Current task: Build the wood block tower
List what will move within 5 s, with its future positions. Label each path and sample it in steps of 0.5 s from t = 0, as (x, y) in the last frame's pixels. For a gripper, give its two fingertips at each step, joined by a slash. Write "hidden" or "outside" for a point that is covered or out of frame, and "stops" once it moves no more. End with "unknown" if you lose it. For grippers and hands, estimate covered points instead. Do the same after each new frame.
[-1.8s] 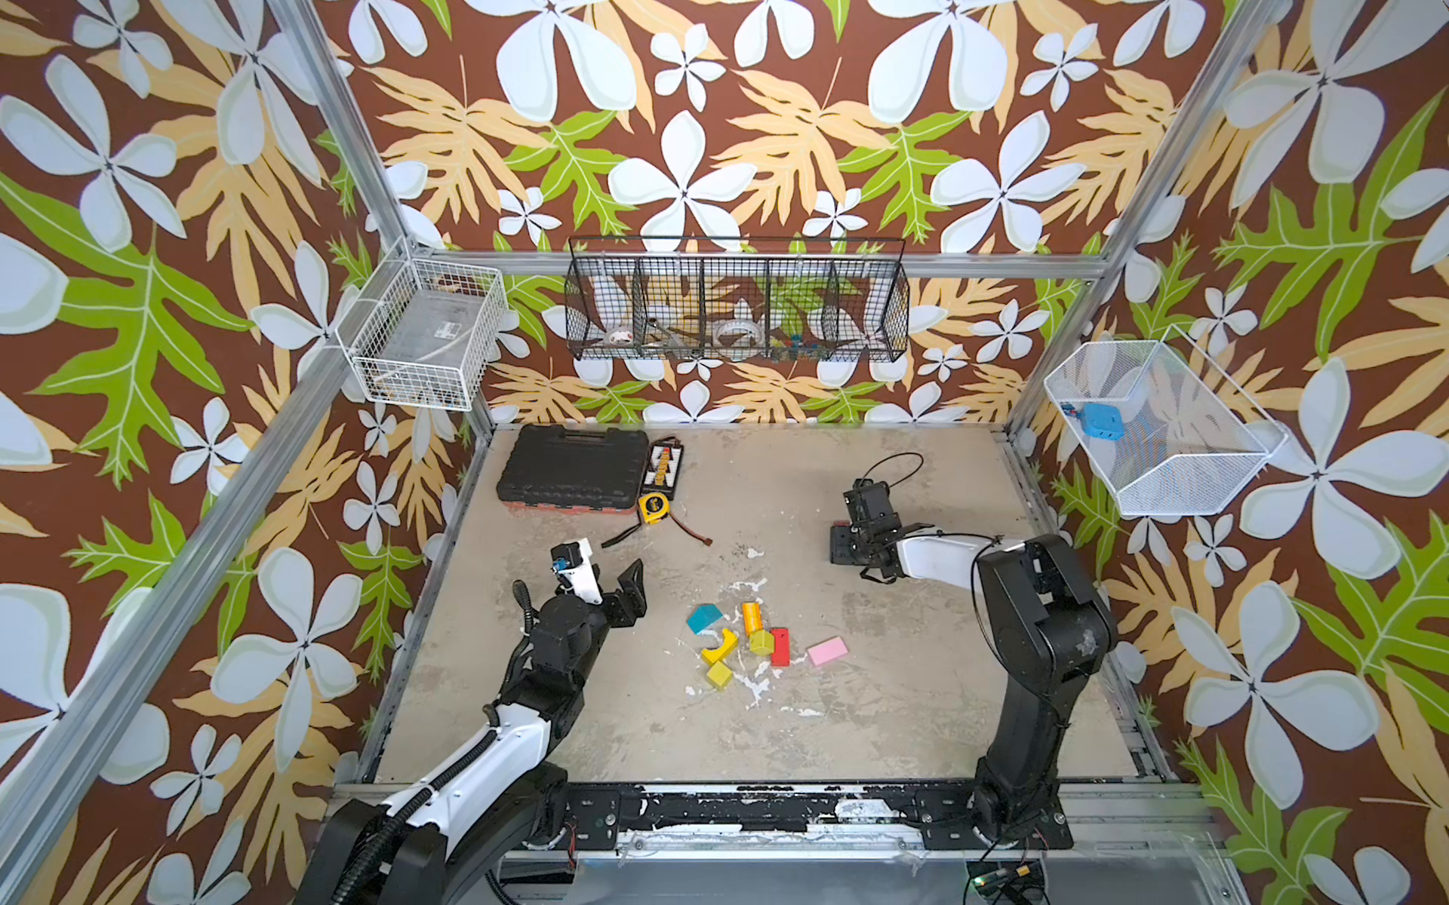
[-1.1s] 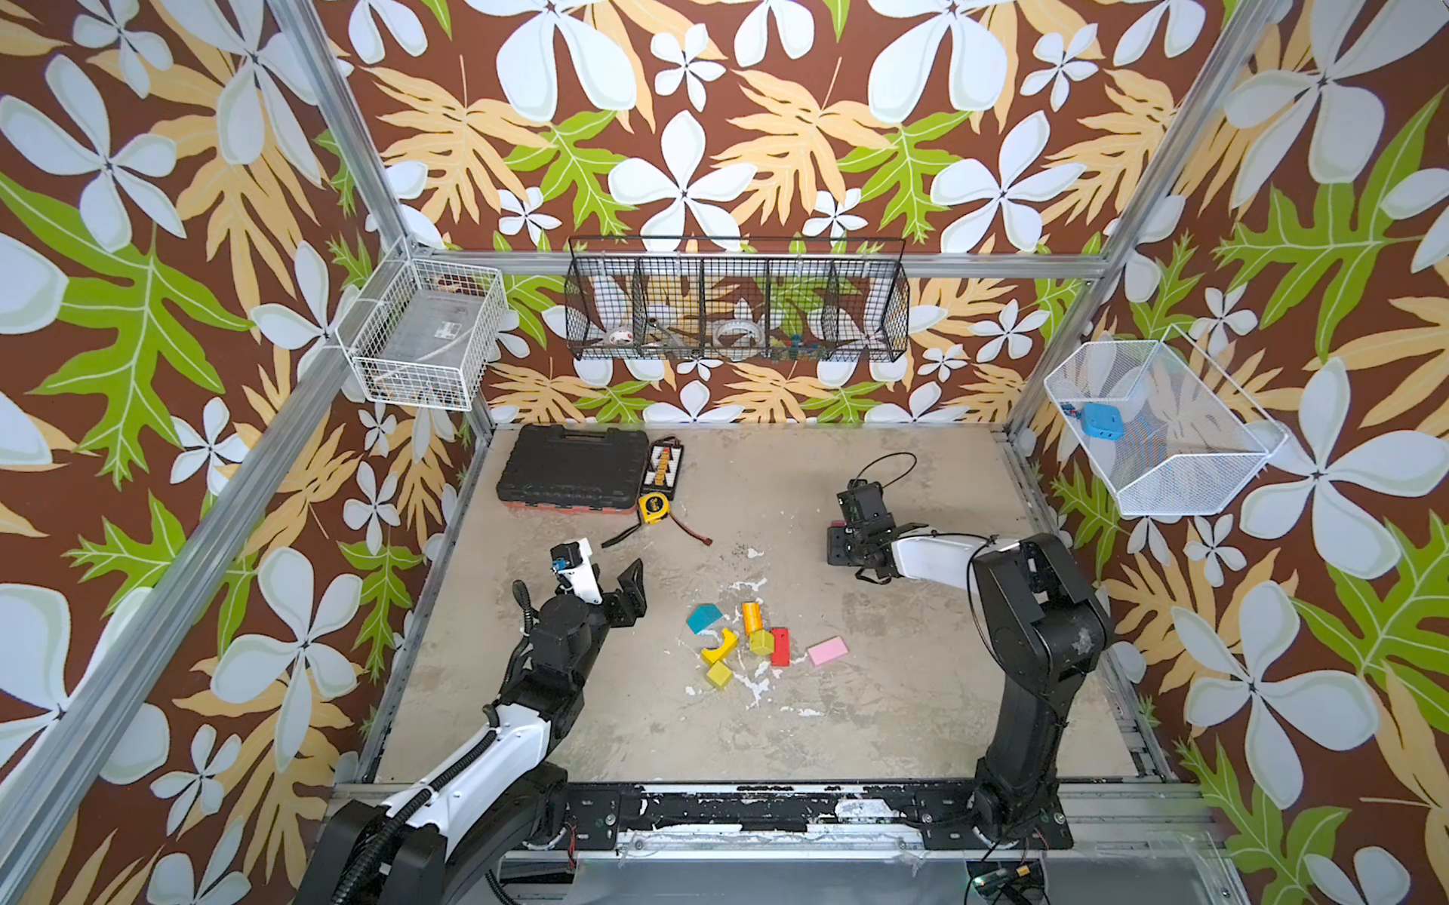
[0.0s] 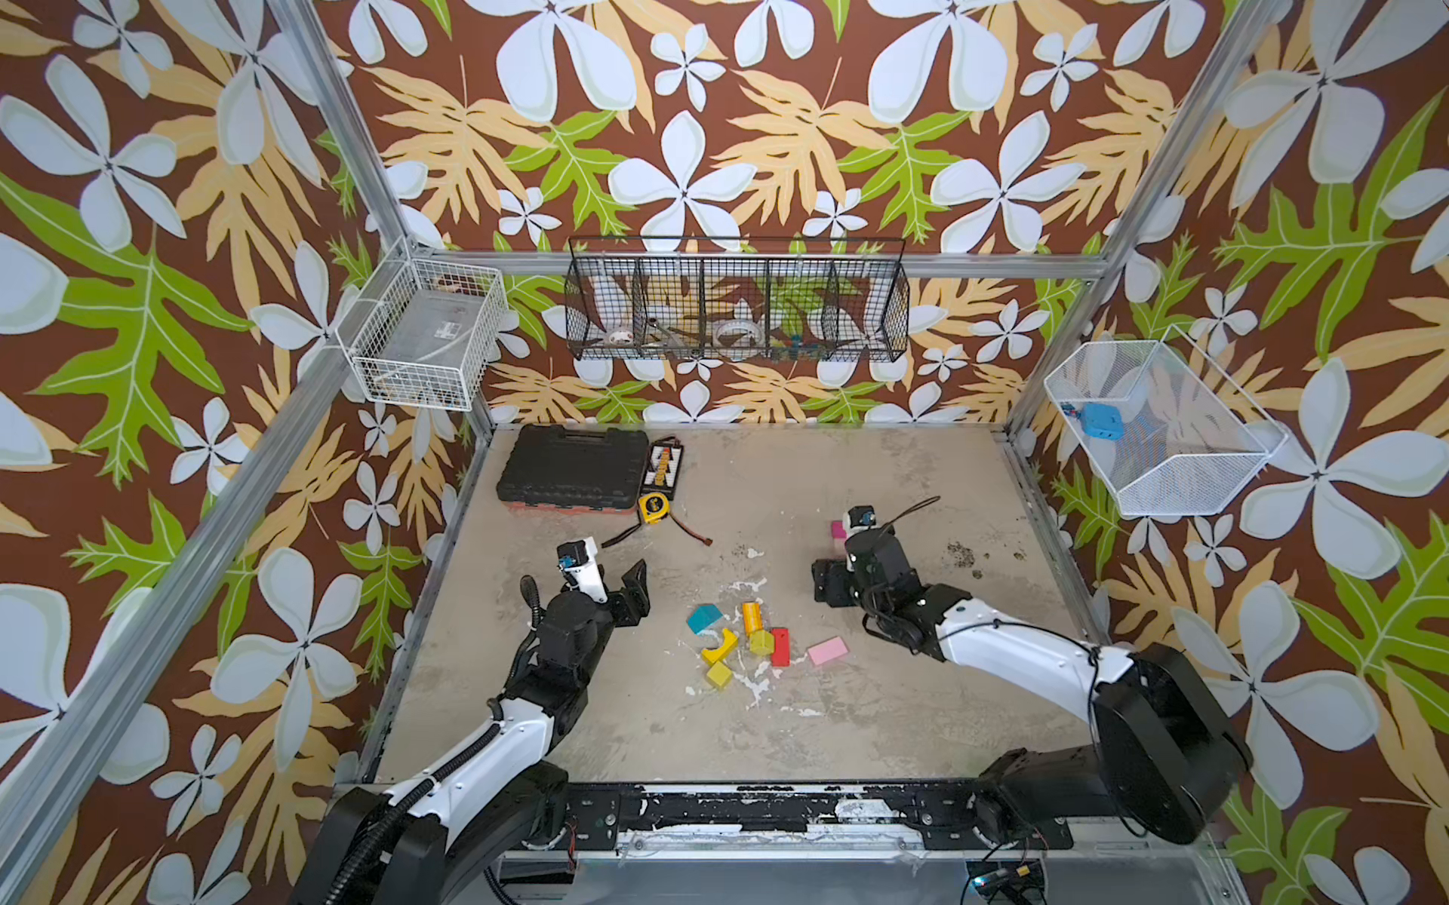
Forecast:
light pink block: (826, 649) (826, 649) (826, 649) hidden hidden hidden hidden hidden hidden (844, 532) hidden
robot's left gripper: (603, 568)/(643, 563) (608, 570)/(651, 566) (606, 571)/(649, 567) (609, 568)/(652, 564) (609, 569)/(651, 565) (610, 569)/(651, 565) (610, 568)/(654, 563) (667, 561)/(694, 550) (635, 565)/(670, 555) (646, 555)/(684, 547) (648, 553)/(687, 546)
robot's right gripper: (811, 568)/(855, 566) (815, 645)/(869, 636) (815, 662)/(868, 652) (801, 658)/(849, 646) (806, 660)/(846, 649) (808, 655)/(843, 646) (818, 643)/(848, 637) (823, 590)/(854, 587) (841, 529)/(871, 531) stops

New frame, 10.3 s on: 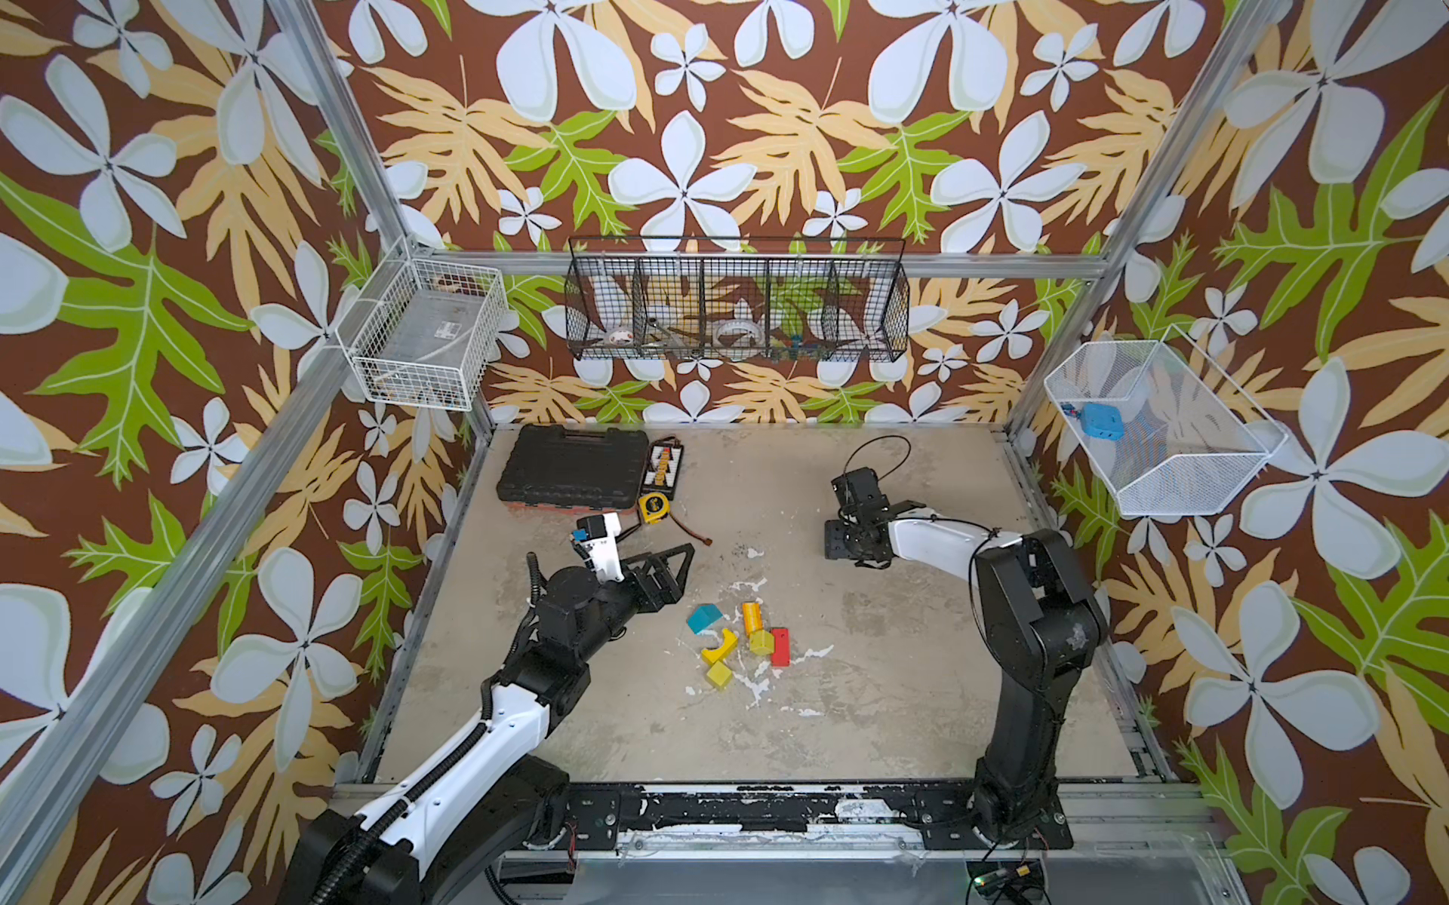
robot's right gripper: (830, 543)/(864, 544) (830, 544)/(864, 545) (830, 544)/(864, 545) (831, 544)/(864, 545) (830, 544)/(865, 545) (833, 537)/(873, 539) (806, 574)/(845, 569) (809, 641)/(845, 629) (785, 649)/(817, 635) (771, 656)/(802, 641) (778, 651)/(802, 639)

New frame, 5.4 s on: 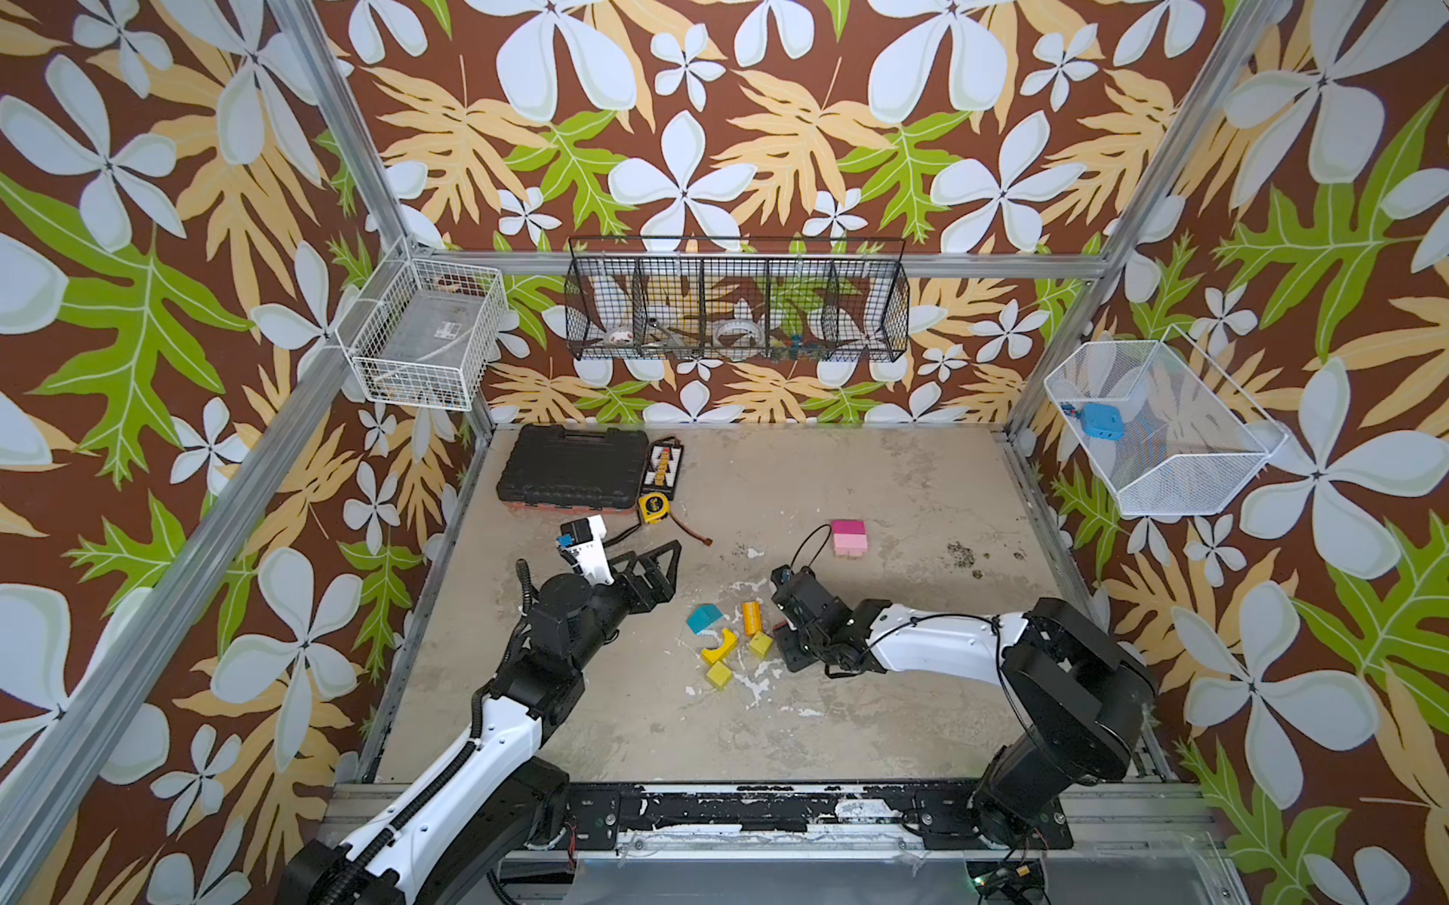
red block: (781, 647) hidden (858, 493) hidden (878, 529) hidden hidden hidden hidden (856, 534) (856, 534)
robot's right gripper: (779, 645)/(801, 634) (788, 633)/(801, 627) (835, 498)/(850, 499) (881, 513)/(895, 517) (872, 527)/(886, 529) (853, 527)/(866, 527) stops

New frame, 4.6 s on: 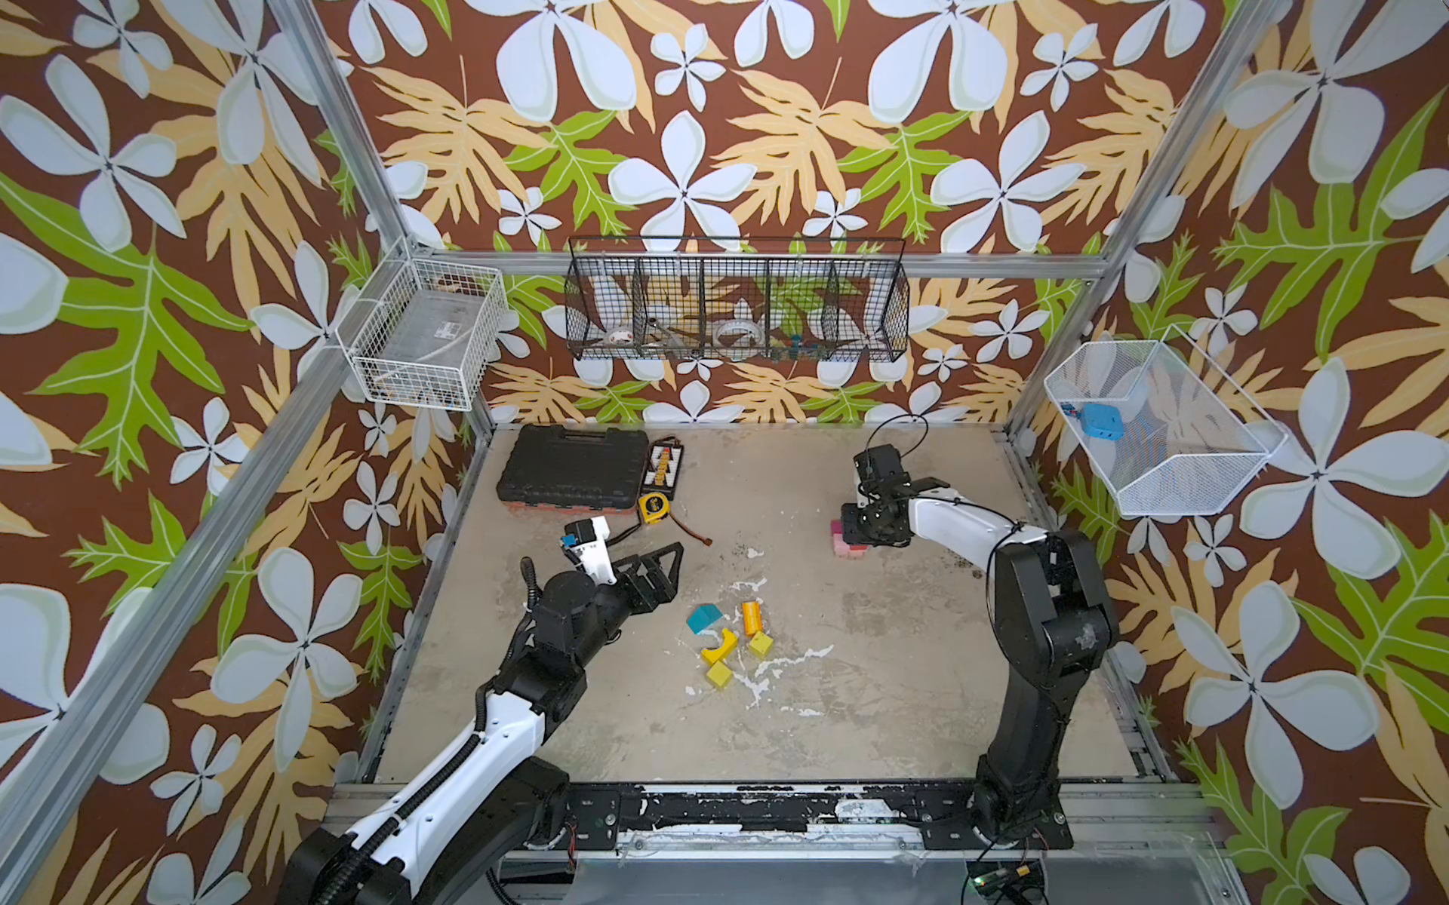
robot's left gripper: (639, 557)/(680, 546) (639, 557)/(680, 546) (641, 558)/(677, 548) (703, 570)/(741, 565) (732, 596)/(767, 595) (738, 603)/(768, 603) (741, 603)/(760, 603) (755, 588)/(764, 589) (732, 569)/(741, 571) (733, 574)/(759, 579) (732, 585)/(774, 593)
robot's right gripper: (845, 532)/(864, 532) (844, 531)/(864, 532) (852, 517)/(883, 519) (864, 510)/(897, 514) stops

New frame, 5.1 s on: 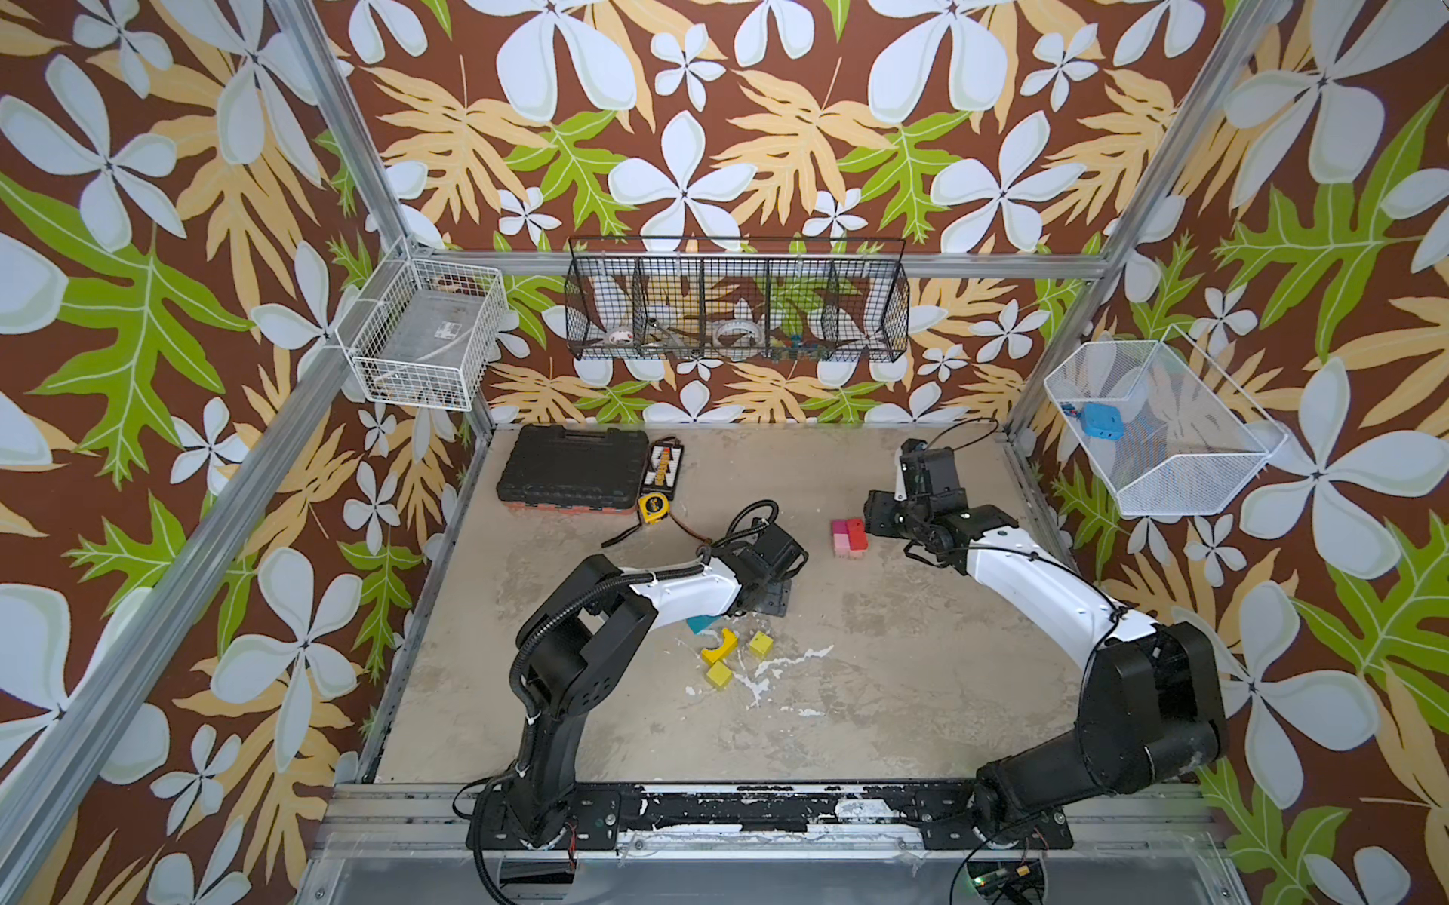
orange cylinder block: hidden hidden hidden hidden hidden hidden hidden hidden (767, 508) (785, 514) (808, 514)
robot's left gripper: (733, 586)/(777, 595) (734, 572)/(773, 578) (734, 573)/(771, 578) (734, 576)/(766, 580) (727, 582)/(764, 586) (728, 584)/(760, 588) (727, 585)/(760, 590) (738, 501)/(774, 504) (751, 508)/(783, 528) (782, 506)/(803, 533) (813, 503)/(823, 533)
robot's right gripper: (864, 507)/(899, 512) (864, 508)/(899, 512) (863, 507)/(898, 512) (863, 507)/(898, 512) (863, 508)/(898, 512) (862, 509)/(898, 513) (867, 508)/(902, 512) (924, 509)/(964, 526) (959, 577)/(991, 598) (947, 558)/(982, 576) (940, 555)/(977, 572)

